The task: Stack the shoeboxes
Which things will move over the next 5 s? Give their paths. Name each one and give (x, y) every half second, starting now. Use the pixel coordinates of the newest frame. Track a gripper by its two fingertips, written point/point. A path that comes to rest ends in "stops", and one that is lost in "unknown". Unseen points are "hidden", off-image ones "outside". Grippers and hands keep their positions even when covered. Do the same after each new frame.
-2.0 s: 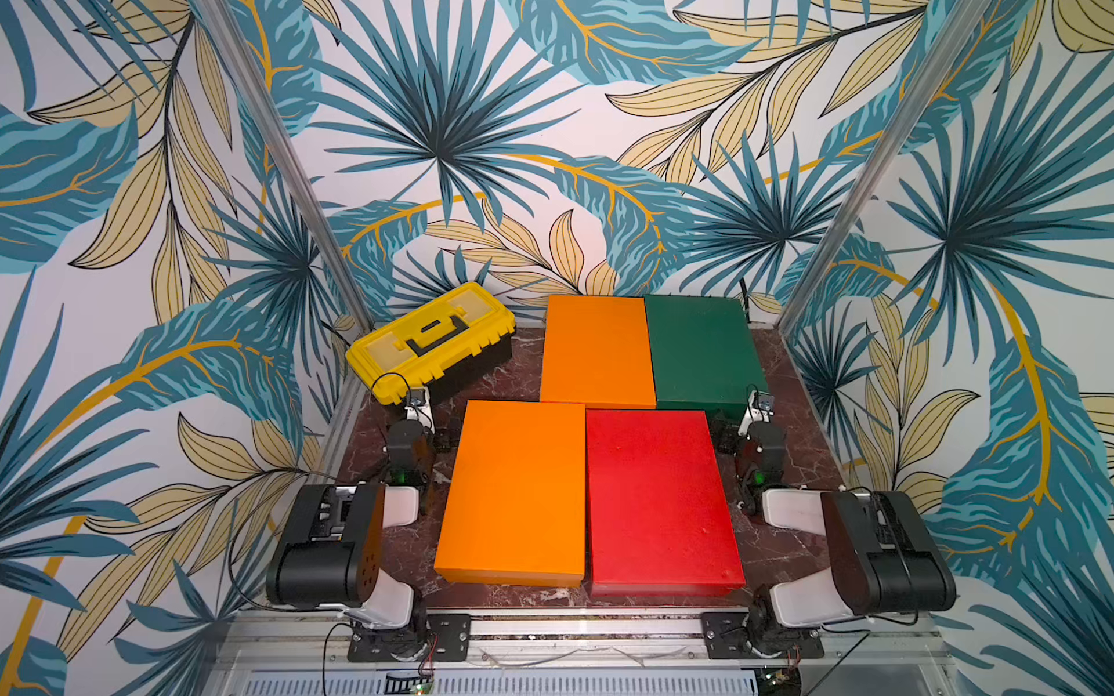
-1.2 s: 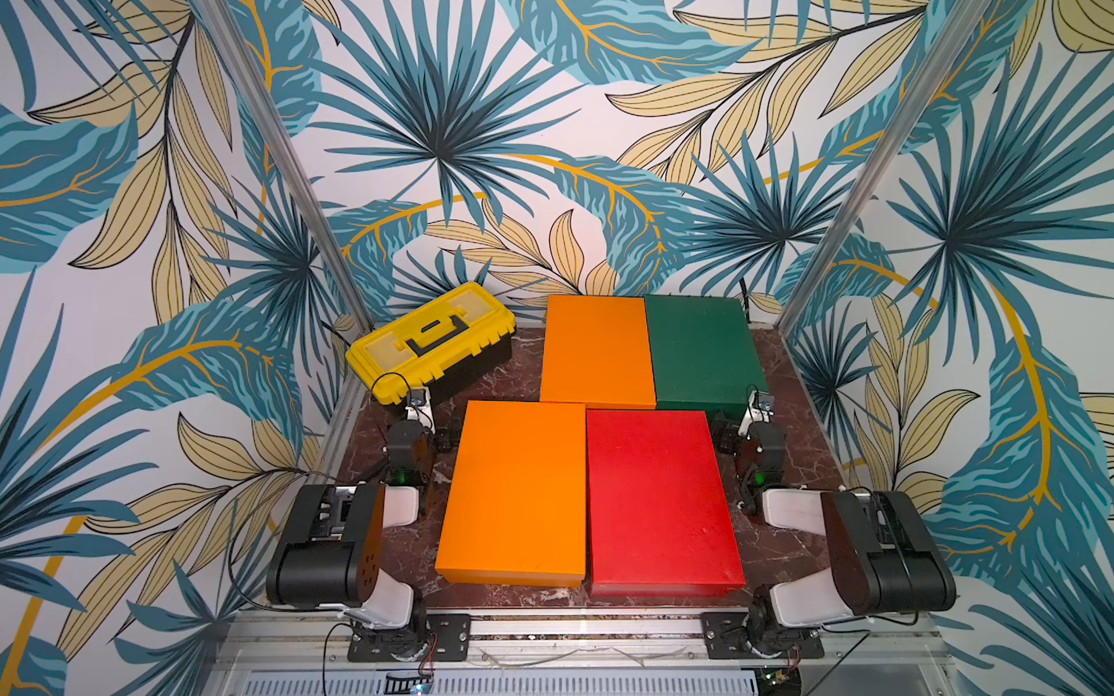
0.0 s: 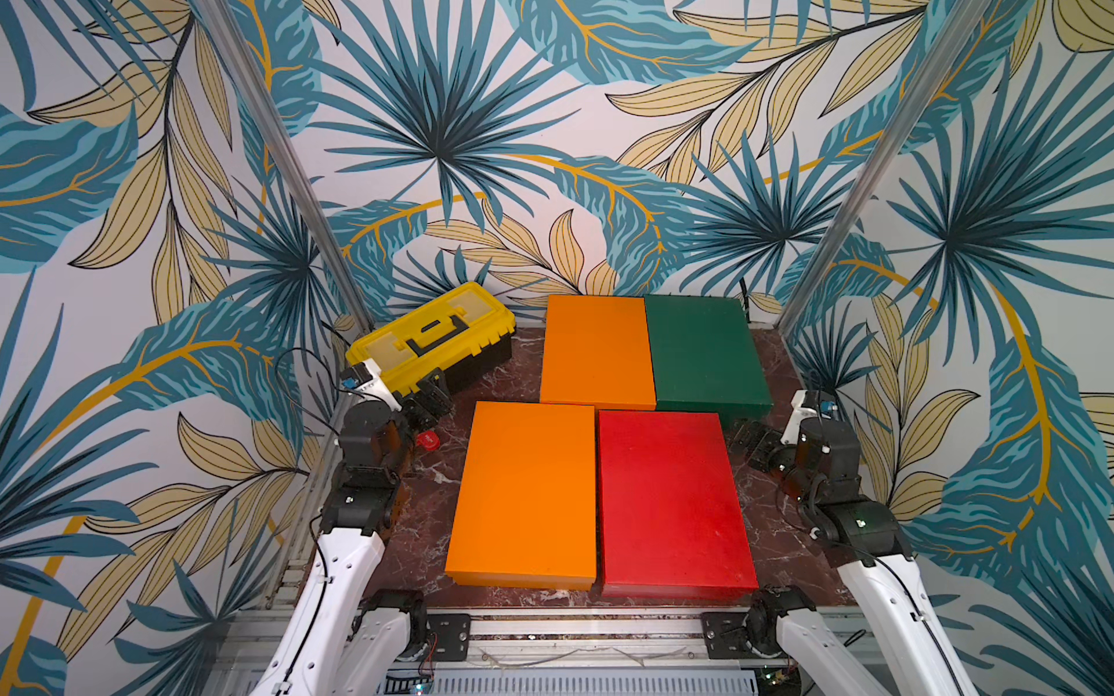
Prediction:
red shoebox: (672, 501) (672, 501) (672, 501) (672, 501) (674, 502) (675, 503) (675, 502) (674, 501) (667, 498) (667, 496) (670, 478)
robot's left gripper: (400, 392)/(439, 371) (469, 380)/(509, 369) (566, 430)/(606, 432) (592, 468)/(635, 471) (600, 470)/(643, 474) (604, 473)/(648, 477) (605, 480)/(649, 483) (605, 481)/(647, 483) (599, 480)/(642, 482) (598, 479)/(641, 481) (600, 466)/(644, 468)
robot's right gripper: (734, 420)/(776, 437) (717, 459)/(754, 476) (701, 471)/(735, 486) (705, 470)/(740, 486) (703, 468)/(739, 485) (700, 465)/(736, 482) (696, 470)/(729, 487) (699, 471)/(723, 484) (703, 470)/(718, 480) (706, 468)/(720, 477) (713, 451)/(726, 460)

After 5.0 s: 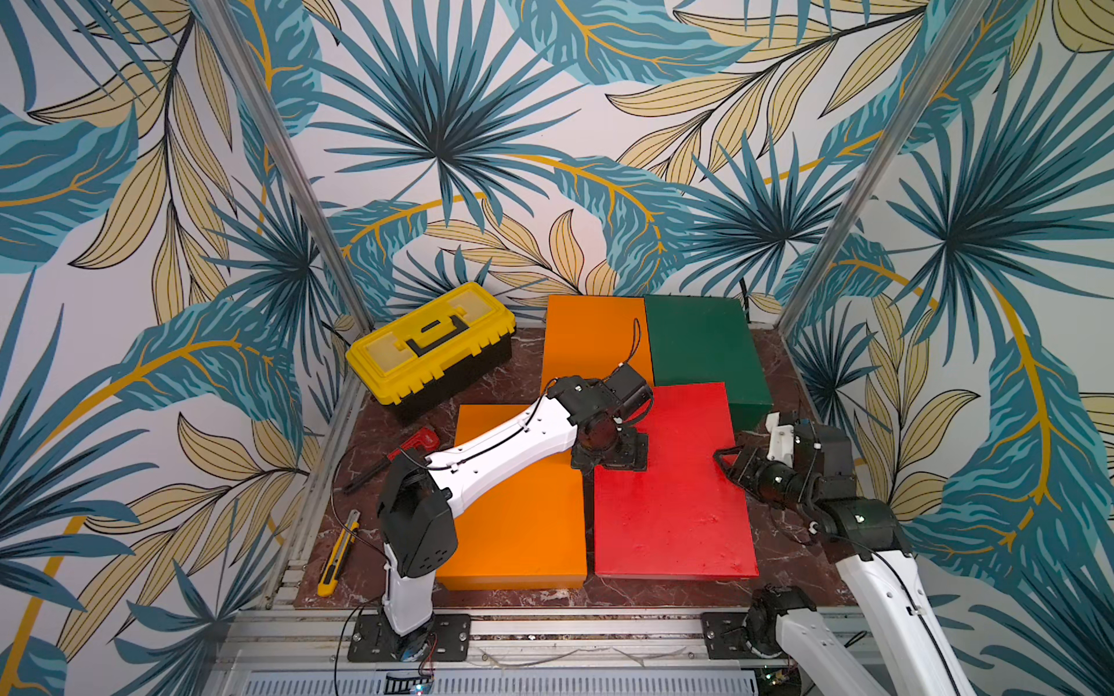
red shoebox: (670, 478) (670, 449) (620, 423) (536, 451) (522, 449) (544, 419) (575, 376) (594, 349) (602, 341) stops
robot's left gripper: (600, 466)/(644, 468) (598, 444)/(644, 444) (537, 425)/(587, 427) (465, 422)/(515, 414) (452, 426)/(499, 416) (480, 387)/(526, 378) (518, 342)/(557, 332) (543, 307)/(577, 294) stops
robot's right gripper: (713, 451)/(725, 460) (722, 420)/(733, 428) (663, 383)/(674, 387) (588, 413)/(600, 416) (579, 420)/(591, 423) (600, 392)/(612, 397) (629, 343)/(639, 350) (649, 309)/(657, 318) (647, 291)/(661, 307) (646, 316)/(659, 331) (648, 308)/(662, 322)

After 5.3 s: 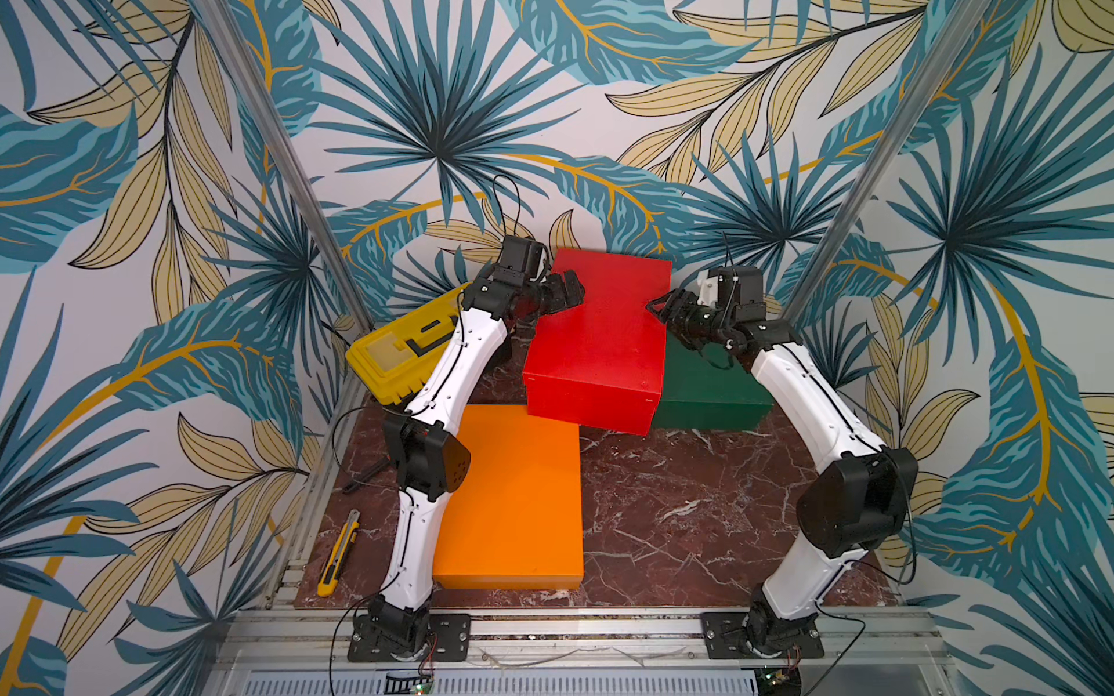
red shoebox: (599, 341) (600, 346) (601, 348) (599, 348) (599, 348) (599, 348) (599, 348) (599, 348) (619, 349) (629, 350) (632, 350)
robot's left gripper: (547, 304)/(584, 290) (551, 304)/(588, 290) (530, 303)/(572, 294) (530, 324)/(572, 319) (532, 329)/(572, 322) (507, 320)/(546, 308) (512, 332)/(527, 323) (521, 346)/(525, 343) (551, 363)/(555, 360) (562, 370)/(565, 368) (556, 346)/(558, 344)
robot's right gripper: (650, 304)/(667, 321) (650, 311)/(670, 331) (649, 322)/(669, 342) (645, 321)/(666, 340) (646, 325)/(666, 342) (648, 326)/(672, 345) (671, 300)/(697, 317) (636, 294)/(643, 297) (614, 317)/(614, 317) (594, 331)/(595, 331) (618, 320)/(619, 321)

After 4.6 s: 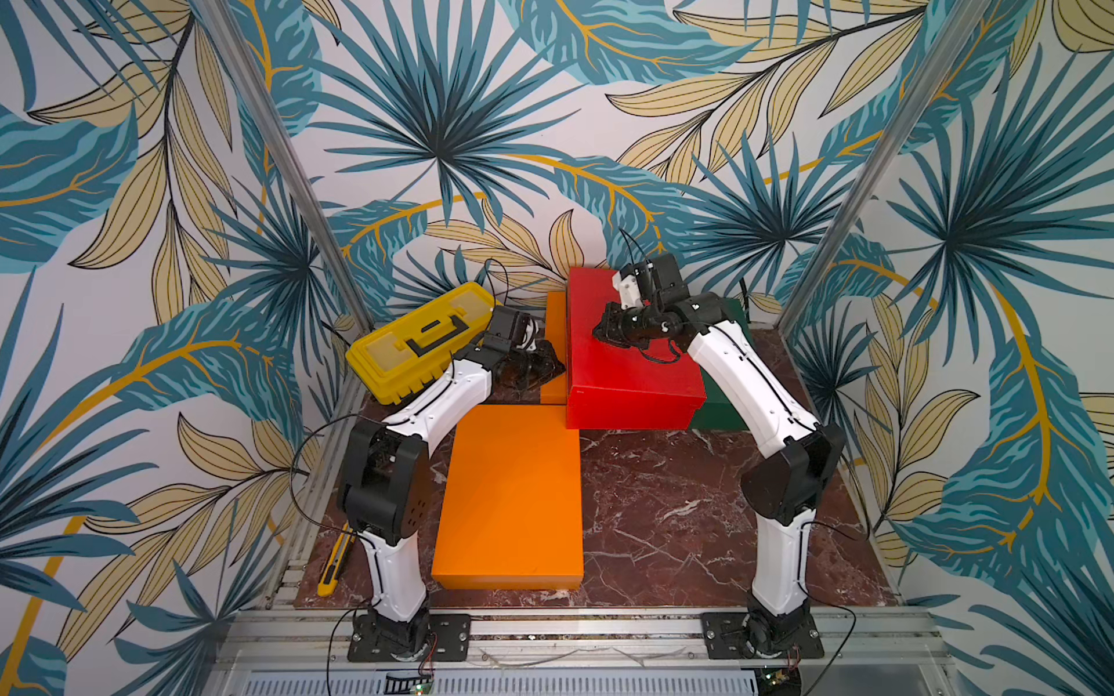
red shoebox: (630, 350) (632, 350) (630, 349) (628, 351) (634, 357) (639, 357) (645, 358) stops
robot's left gripper: (563, 370)/(565, 368) (547, 332)/(550, 331) (554, 333)/(556, 331) (562, 333)/(564, 331) (564, 323)/(566, 321) (582, 329)/(583, 329) (580, 338)/(582, 337) (552, 321)/(574, 306) (572, 336)/(603, 320) (577, 345)/(606, 330) (580, 336)/(608, 321)
robot's right gripper: (595, 330)/(595, 330) (632, 307)/(633, 307) (602, 298)/(602, 298) (594, 303)/(594, 303) (612, 304)/(612, 304) (594, 306)/(594, 306) (598, 307)/(598, 307) (642, 321)/(668, 329) (684, 359)/(714, 376) (696, 352)/(723, 371) (703, 351)/(736, 370)

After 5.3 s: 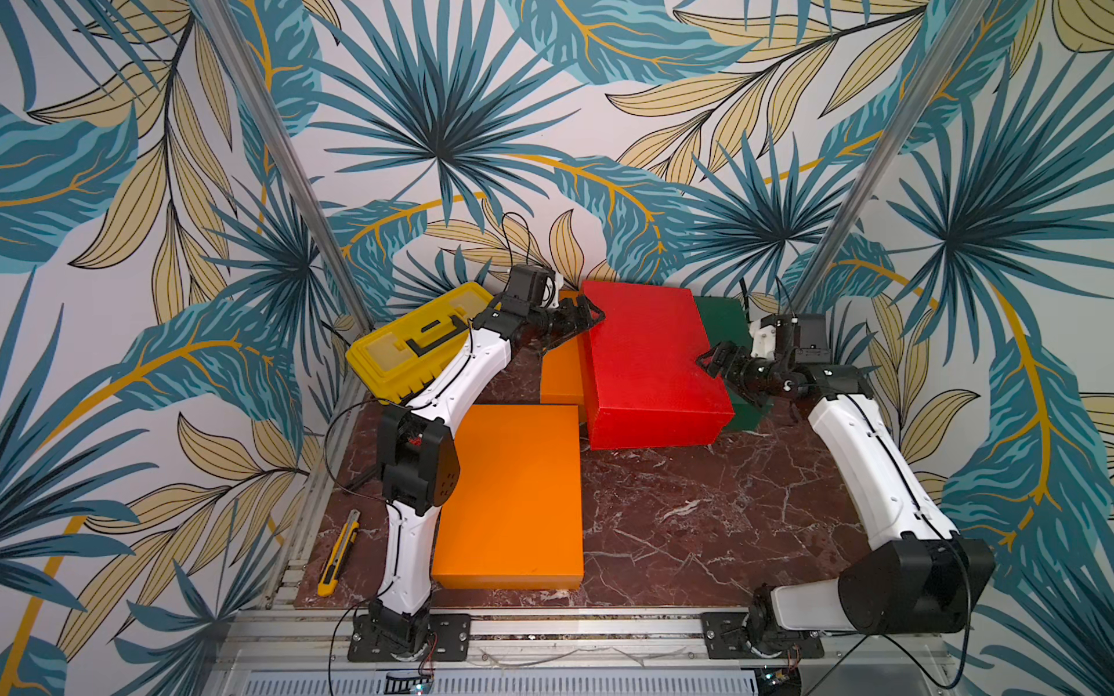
red shoebox: (651, 364) (644, 356) (645, 352) (647, 353) (647, 353) (646, 353) (645, 352) (642, 348) stops
robot's left gripper: (576, 331)/(604, 315) (586, 326)/(606, 315) (593, 328)/(605, 320) (585, 350)/(610, 336) (556, 325)/(583, 310) (589, 328)/(612, 319) (588, 319)/(611, 311) (572, 308)/(601, 297) (517, 312)/(552, 300) (470, 396)/(513, 384) (443, 446)/(486, 429)
robot's right gripper: (699, 359)/(728, 379) (683, 355)/(701, 373) (682, 352)/(700, 371) (686, 341)/(709, 362) (686, 343)/(711, 364) (685, 347)/(707, 367) (683, 340)/(703, 359) (673, 323)/(694, 344) (700, 338)/(728, 360) (658, 422)/(691, 434) (571, 482)/(606, 483)

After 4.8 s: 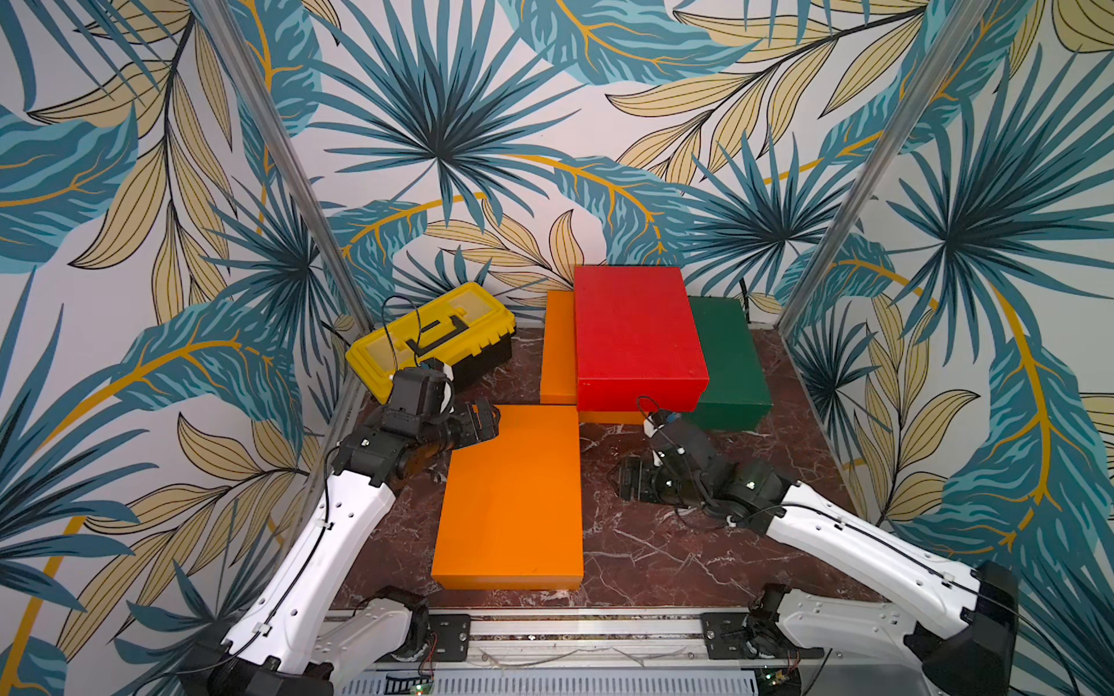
orange shoebox: (513, 496) (511, 495) (509, 493) (508, 482) (506, 457) (505, 431) (527, 395) (565, 352) (603, 310) (624, 295) (635, 299)
robot's left gripper: (452, 428)/(496, 414) (442, 484)/(484, 462) (447, 500)/(487, 476) (449, 498)/(487, 473) (447, 500)/(483, 472) (437, 452)/(473, 423) (434, 378)/(473, 350) (486, 296)/(524, 270) (548, 253)/(582, 230) (569, 264)/(598, 239) (568, 268)/(598, 243)
robot's right gripper: (607, 474)/(643, 478) (549, 480)/(583, 481) (540, 480)/(573, 484) (538, 476)/(566, 481) (533, 469)/(560, 472) (535, 436)/(561, 438) (547, 392)/(573, 394) (599, 328)/(622, 333) (654, 280)/(670, 288) (673, 262)/(694, 278) (688, 267)/(715, 290)

